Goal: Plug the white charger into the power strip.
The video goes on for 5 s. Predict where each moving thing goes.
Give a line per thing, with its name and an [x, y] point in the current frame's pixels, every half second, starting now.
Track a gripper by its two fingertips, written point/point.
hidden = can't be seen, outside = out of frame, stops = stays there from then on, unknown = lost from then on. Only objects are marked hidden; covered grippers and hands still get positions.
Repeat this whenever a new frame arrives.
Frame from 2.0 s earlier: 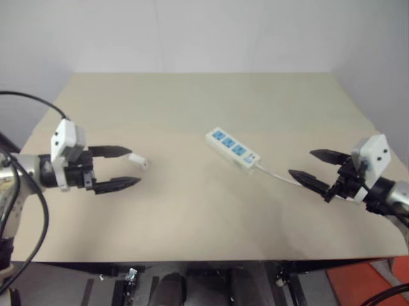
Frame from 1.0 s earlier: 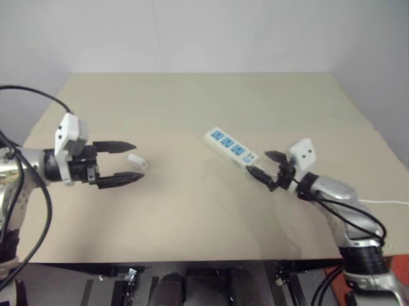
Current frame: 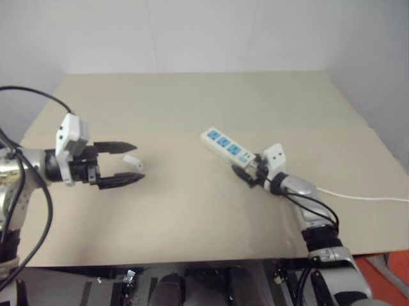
white power strip with blue sockets: [228, 149] [225, 148] [218, 158] [208, 175] [200, 186] [200, 187] [200, 187] [201, 188] [202, 189] [203, 191] [200, 188]
white charger: [133, 163] [130, 164] [131, 164] [131, 163] [130, 163] [130, 163] [130, 163] [132, 163] [135, 163] [142, 160] [181, 122]
left gripper: [137, 148]/[145, 175] [137, 146]/[145, 174] [137, 141]/[142, 170] [138, 130]/[138, 159] [140, 126]/[129, 154] [151, 142]/[123, 165] [151, 153]/[128, 176] [150, 154]/[129, 176] [147, 158]/[135, 175] [147, 160]/[141, 170] [187, 119]/[186, 132]
right gripper: [251, 154]/[231, 166] [246, 154]/[228, 165] [241, 161]/[225, 175] [234, 172]/[223, 192] [228, 180]/[219, 202] [229, 182]/[219, 205] [229, 182]/[218, 205] [229, 184]/[218, 206] [231, 186]/[219, 207] [232, 187]/[220, 209] [229, 183]/[219, 205]

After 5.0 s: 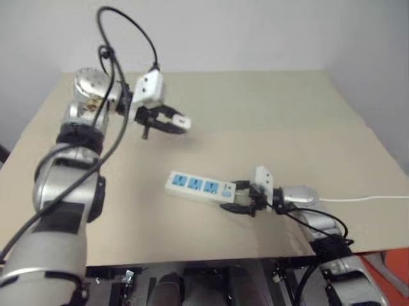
white power strip with blue sockets: [200, 188] [196, 198] [195, 200] stops
white charger: [181, 122] [197, 152] [204, 162] [206, 174] [208, 190] [207, 194] [207, 194] [206, 197] stops
left gripper: [187, 119]/[186, 132] [204, 145]/[206, 160] [211, 155]/[214, 170] [214, 168]/[218, 182] [215, 184]/[218, 197] [213, 188]/[216, 201] [213, 188]/[215, 201] [212, 190]/[214, 203] [209, 192]/[212, 205] [203, 173]/[204, 201] [174, 155]/[172, 184]
right gripper: [229, 183]/[219, 205] [222, 187]/[217, 212] [221, 187]/[217, 213] [220, 187]/[217, 214] [220, 188]/[217, 214] [221, 188]/[217, 214] [220, 188]/[217, 214] [220, 189]/[216, 215] stops

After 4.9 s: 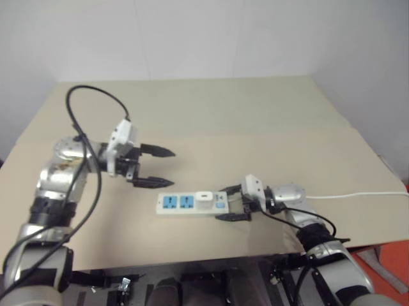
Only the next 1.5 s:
left gripper: [176, 155]/[174, 184] [166, 154]/[164, 184] [148, 156]/[146, 185] [141, 163]/[140, 193]
right gripper: [219, 191]/[215, 217] [231, 191]/[229, 220] [281, 180]/[277, 210] [302, 180]/[293, 208]

